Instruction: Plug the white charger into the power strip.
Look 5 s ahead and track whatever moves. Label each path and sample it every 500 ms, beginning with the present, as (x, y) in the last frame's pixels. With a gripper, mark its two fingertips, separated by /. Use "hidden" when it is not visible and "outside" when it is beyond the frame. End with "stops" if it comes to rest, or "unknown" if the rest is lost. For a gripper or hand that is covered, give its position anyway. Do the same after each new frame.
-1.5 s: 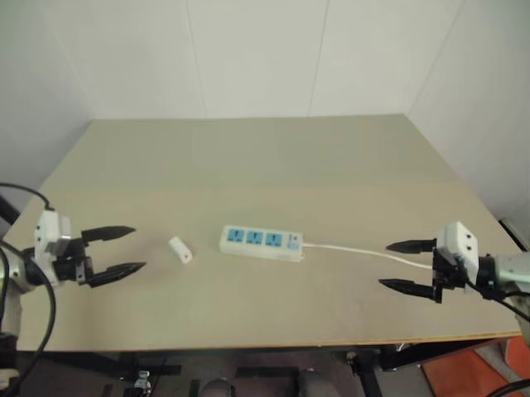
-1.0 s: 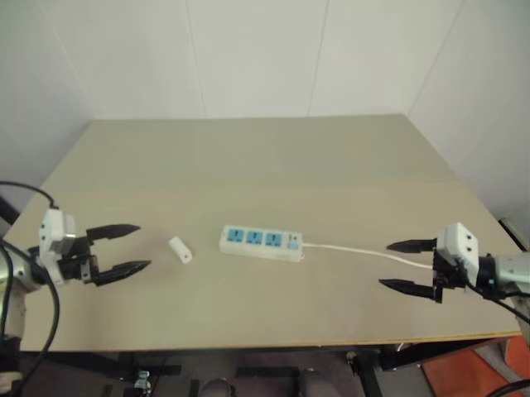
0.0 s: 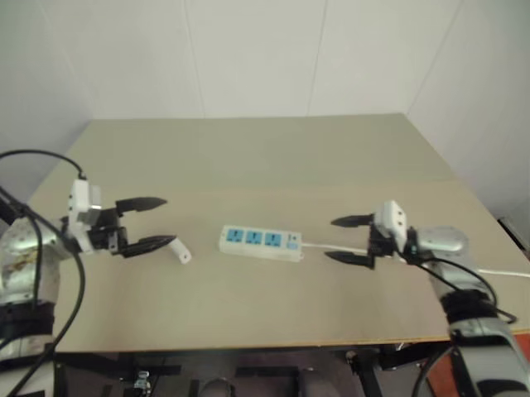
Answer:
white power strip with blue sockets: (262, 243) (259, 243) (257, 243) (257, 243) (257, 245) (258, 251) (266, 279) stops
left gripper: (167, 201)/(177, 237) (184, 199)/(191, 237) (200, 198)/(205, 238) (205, 199)/(208, 240) (199, 202)/(204, 240) (182, 203)/(192, 238) (168, 181)/(160, 219) (194, 220)/(163, 249) (198, 237)/(161, 260) (195, 245)/(157, 265) (197, 249)/(158, 267)
right gripper: (330, 222)/(324, 253) (309, 225)/(303, 255) (288, 229)/(283, 257) (286, 231)/(278, 258) (287, 233)/(279, 260) (289, 238)/(282, 266) (296, 260)/(295, 293) (295, 263)/(294, 296) stops

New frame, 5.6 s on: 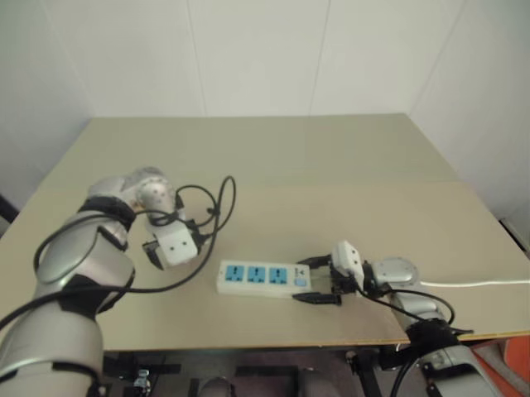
white charger: hidden hidden hidden (261, 203) (266, 220) (263, 252) (265, 259) (265, 261) (265, 264) (266, 263) (265, 268)
white power strip with blue sockets: (264, 279) (265, 279) (265, 278) (264, 277) (260, 275) (254, 275) (254, 275) (253, 275) stops
left gripper: (200, 252)/(163, 270) (196, 252)/(173, 263) (211, 234)/(204, 243) (249, 204)/(252, 215) (271, 206)/(279, 220) (267, 237)/(275, 254) (271, 246)/(277, 262) (270, 248)/(276, 264) (270, 250)/(276, 266) (270, 250)/(276, 266) (269, 254)/(275, 271)
right gripper: (295, 263)/(291, 295) (295, 263)/(292, 296) (295, 263)/(292, 295) (295, 262)/(291, 294) (290, 260)/(287, 291) (285, 259)/(281, 289) (285, 259)/(281, 289) (284, 259)/(280, 290) stops

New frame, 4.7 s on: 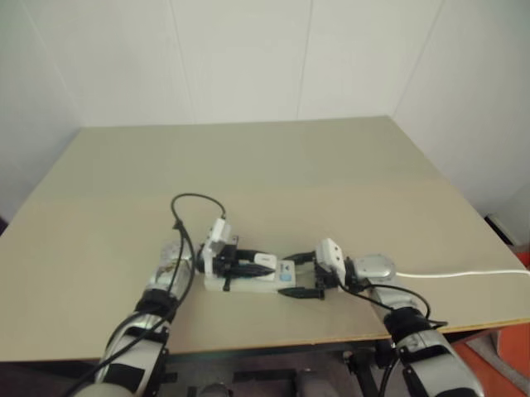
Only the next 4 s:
left gripper: (269, 254)/(275, 270) (268, 255)/(274, 272) (262, 256)/(267, 271) (259, 256)/(265, 272) (250, 253)/(252, 275) (232, 252)/(230, 281) (193, 216)/(194, 248) (172, 216)/(176, 247) (158, 227)/(164, 260)
right gripper: (282, 260)/(277, 291) (280, 260)/(276, 290) (276, 259)/(271, 289) (274, 259)/(269, 289) (275, 259)/(270, 289) (276, 259)/(271, 290) (276, 258)/(273, 294) (316, 239)/(318, 275) (362, 237)/(365, 273)

